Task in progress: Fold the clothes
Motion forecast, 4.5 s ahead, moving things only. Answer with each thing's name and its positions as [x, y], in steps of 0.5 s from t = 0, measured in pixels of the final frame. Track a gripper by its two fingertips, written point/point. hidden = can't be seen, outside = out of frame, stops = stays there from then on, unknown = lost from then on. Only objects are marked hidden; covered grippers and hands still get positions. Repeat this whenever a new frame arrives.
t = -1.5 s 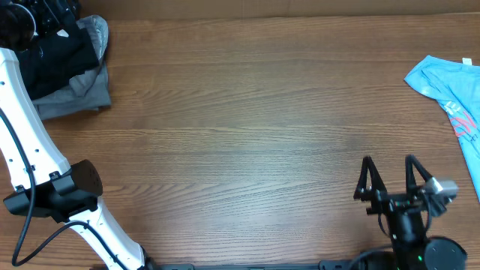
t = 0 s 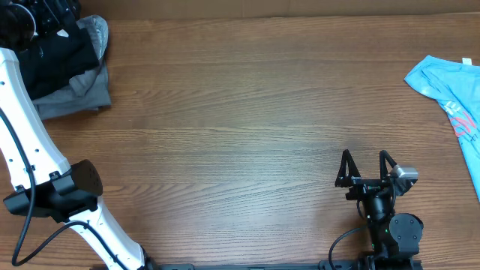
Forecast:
robot's left gripper: [42, 28]/[76, 5] [42, 28]/[76, 5] [65, 47]/[99, 26] [115, 77]/[159, 80] [102, 122]/[151, 124] [113, 150]/[159, 151] [123, 158]/[165, 160] stops

